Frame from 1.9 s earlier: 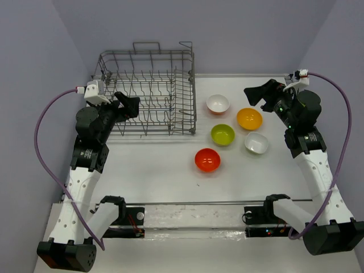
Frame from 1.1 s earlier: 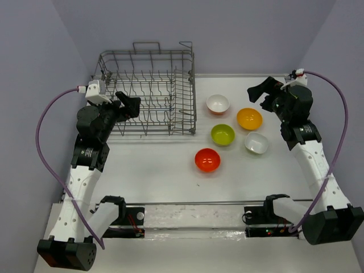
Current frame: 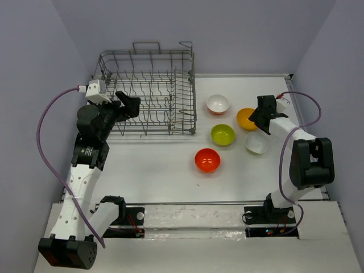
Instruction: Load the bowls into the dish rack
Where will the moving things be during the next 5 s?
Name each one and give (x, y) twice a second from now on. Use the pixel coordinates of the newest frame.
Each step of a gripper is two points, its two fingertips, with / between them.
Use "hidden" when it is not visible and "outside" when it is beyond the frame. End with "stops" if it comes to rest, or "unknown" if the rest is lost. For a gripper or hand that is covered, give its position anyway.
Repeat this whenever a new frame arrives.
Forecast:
yellow-orange bowl: (250, 119) (250, 119) (249, 115) (231, 95) (194, 84) (175, 91) (167, 93) (166, 93) (166, 93) (159, 86) hidden
robot's left gripper: (121, 101)/(139, 98) (121, 101)/(139, 98) (121, 101)/(139, 98) (133, 102)/(149, 100) (154, 88)/(170, 89) (146, 95)/(165, 93) (147, 94)/(159, 93) (152, 94)/(157, 94) (153, 92)/(153, 92) (147, 89)/(147, 89) (117, 74)/(117, 74)
robot's right gripper: (255, 120)/(266, 128) (256, 124)/(263, 129) (257, 122)/(257, 122) (256, 98)/(256, 98) (204, 82)/(204, 82) (180, 92)/(180, 92) (180, 90)/(180, 90) (178, 91)/(178, 91) (177, 90)/(178, 90) (171, 87)/(186, 87) (198, 85)/(214, 86)

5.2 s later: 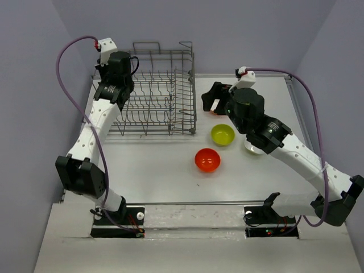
yellow-orange bowl: hidden (100, 82) (92, 89) (93, 94) (96, 96) (100, 96) (100, 97) (100, 97) (101, 100) (103, 105) (104, 108)
robot's left gripper: (104, 75)/(104, 75) (92, 85)/(92, 85) (84, 87)/(84, 87) (87, 91)/(87, 91) (90, 93)/(90, 93) (95, 92)/(95, 92) (96, 92)/(96, 92) (95, 93)/(95, 93) (97, 95)/(97, 95) (102, 99)/(102, 99) (100, 96)/(105, 99)
robot's right gripper: (203, 94)/(220, 95) (204, 113)/(221, 112) (201, 116)/(218, 116) (201, 115)/(218, 114) (202, 114)/(219, 114) (203, 115)/(220, 114) stops

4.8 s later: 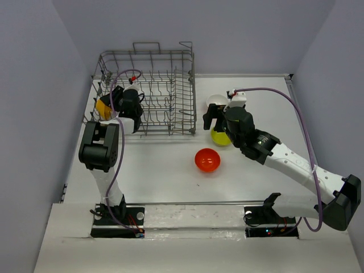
robot's left gripper: (100, 98)/(105, 100) (101, 93)/(107, 95) (110, 90)/(116, 92) (118, 70)/(135, 69) (158, 86)/(179, 91) (165, 98)/(184, 105) (162, 100)/(181, 105) (160, 99)/(179, 104) (161, 100)/(180, 105) (163, 103)/(182, 108) (164, 104)/(182, 108)
robot's right gripper: (204, 115)/(222, 114) (204, 115)/(222, 114) (205, 114)/(223, 113) (210, 107)/(230, 108) (245, 98)/(266, 106) (258, 121)/(275, 131) (238, 106)/(249, 113) (228, 97)/(238, 103) (222, 103)/(229, 107) (226, 107)/(229, 109) (227, 108)/(227, 108)

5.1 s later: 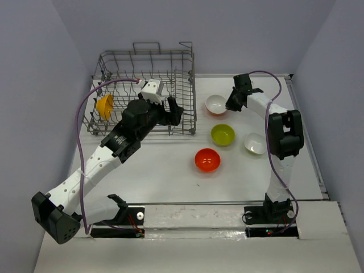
orange bowl with white inside: (217, 105) (216, 105) (218, 105) (218, 77) (197, 97) (191, 97) (187, 94) (173, 84) (127, 47) (118, 48) (98, 61)
robot's left gripper: (164, 104)/(183, 108) (165, 104)/(183, 108) (166, 105)/(184, 109) (167, 87)/(186, 89) (169, 92)/(186, 93) (176, 93)/(179, 93) (173, 93)/(174, 93) (169, 87)/(170, 87) (108, 41)/(108, 40) (107, 49)/(107, 49) (90, 63)/(90, 62)
robot's right gripper: (227, 108)/(227, 108) (226, 109)/(228, 110) (228, 109)/(228, 109) (229, 81)/(229, 81) (210, 97)/(210, 97) (203, 96)/(203, 96) (200, 93)/(200, 93) (194, 87)/(208, 87) (223, 97)/(239, 98) (223, 116)/(238, 116) (220, 119)/(234, 118)

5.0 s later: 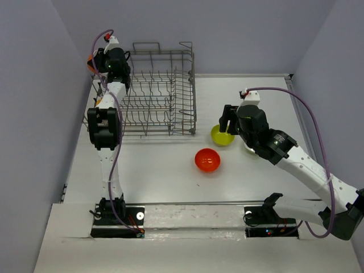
orange bowl with white inside: (98, 61) (101, 60) (100, 65) (101, 67) (102, 67) (105, 68) (106, 69) (109, 73) (112, 78) (112, 80) (113, 81)
robot's left gripper: (90, 63)/(90, 63) (92, 61)/(92, 61) (92, 65)/(92, 65) (92, 65)/(93, 65) (94, 67)/(95, 67) (99, 68)/(100, 68) (100, 68)/(101, 68) (101, 68)/(106, 69) (101, 69)/(112, 71) (103, 70)/(115, 73) (104, 65)/(118, 68)

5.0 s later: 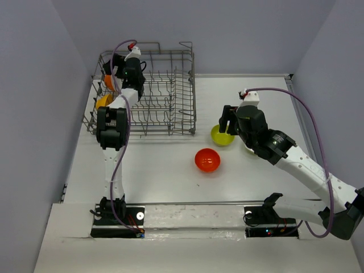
red bowl: (208, 160) (208, 160) (208, 160) (206, 159) (205, 157) (205, 157) (204, 157) (204, 156) (205, 151) (207, 124) (209, 109)
robot's left gripper: (104, 65)/(118, 68) (137, 33)/(157, 33) (147, 65)/(171, 67) (141, 93)/(163, 97) (140, 95)/(162, 99) (141, 95)/(163, 99) (142, 98)/(164, 102) (142, 98)/(164, 103) (143, 98)/(165, 103) (164, 107)/(180, 112) (171, 105)/(186, 110)
robot's right gripper: (220, 119)/(234, 119) (224, 118)/(239, 118) (221, 146)/(233, 147) (216, 170)/(226, 170) (214, 166)/(224, 167) (212, 160)/(222, 162) (211, 158)/(217, 159) (213, 158)/(216, 158) (215, 158)/(215, 158) (222, 113)/(222, 113) (222, 108)/(222, 108)

